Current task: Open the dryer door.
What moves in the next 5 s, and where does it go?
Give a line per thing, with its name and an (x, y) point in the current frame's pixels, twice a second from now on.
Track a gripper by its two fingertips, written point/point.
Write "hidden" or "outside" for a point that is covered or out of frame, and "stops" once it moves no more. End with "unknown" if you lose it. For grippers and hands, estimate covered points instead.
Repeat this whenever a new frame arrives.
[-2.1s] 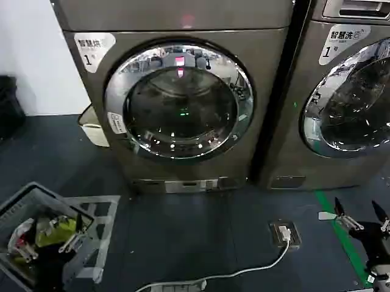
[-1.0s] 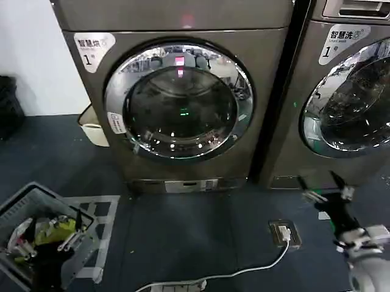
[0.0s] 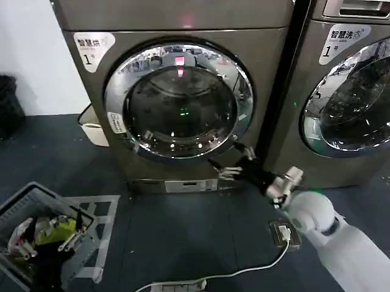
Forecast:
round chrome-rimmed glass dryer door: (179, 102) (179, 102) (179, 102) (179, 102) (179, 102) (179, 102) (179, 102) (179, 102) (179, 102) (175, 104) (172, 110)
left gripper: (35, 217)/(79, 209) (34, 216)/(79, 208) (34, 216)/(79, 208) (34, 216)/(79, 207) (34, 215)/(79, 207) (34, 215)/(79, 206) (34, 215)/(79, 206) (33, 215)/(79, 206) (33, 215)/(79, 206) (34, 213)/(80, 204) (33, 192)/(77, 186)
right gripper: (208, 159)/(233, 143) (183, 152)/(206, 136) (162, 150)/(183, 133) (142, 146)/(164, 127) (120, 142)/(145, 123) (112, 141)/(136, 122) (108, 141)/(131, 123) (105, 142)/(126, 124) (103, 143)/(124, 123) (98, 150)/(120, 126) (95, 162)/(120, 132)

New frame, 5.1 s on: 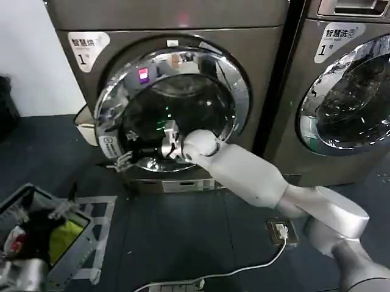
round chrome-rimmed glass dryer door: (172, 111) (172, 120) (182, 133) (195, 144) (211, 155) (239, 165) (262, 170) (281, 170) (299, 169) (308, 164) (315, 159)
left gripper: (33, 187)/(76, 182) (48, 149)/(83, 156) (81, 146)/(108, 160) (113, 149)/(132, 171) (145, 162)/(156, 192) (180, 167)/(191, 201) (211, 169)/(222, 207) (238, 170)/(248, 211) (264, 171)/(273, 214) (281, 165)/(293, 207) (296, 158)/(311, 197)
right gripper: (95, 164)/(121, 134) (105, 189)/(124, 152) (139, 215)/(139, 171) (176, 240)/(163, 189) (216, 263)/(200, 206) (261, 247)/(249, 199) (316, 191)/(326, 159) outside outside outside outside

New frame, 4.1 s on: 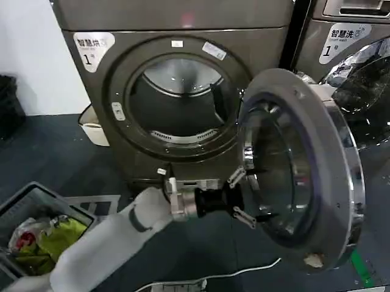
round chrome-rimmed glass dryer door: (302, 169) (309, 163) (316, 158) (324, 153) (325, 143) (326, 133) (322, 122) (324, 125) stops
left gripper: (269, 171)/(278, 214) (284, 164)/(297, 205) (299, 156)/(315, 195) (314, 149)/(333, 186) (310, 138)/(328, 171) (301, 129)/(319, 157) (282, 125)/(301, 149) (284, 125)/(303, 149) (274, 144)/(296, 172) (239, 160)/(262, 190) (171, 170)/(192, 195)

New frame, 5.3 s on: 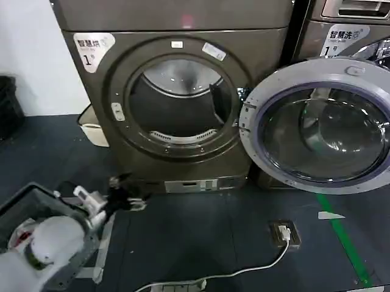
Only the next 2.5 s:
left gripper: (132, 173)/(152, 193) (97, 188)/(118, 204) (63, 204)/(83, 215) (46, 213)/(66, 221) (41, 217)/(61, 223) (38, 218)/(59, 224)

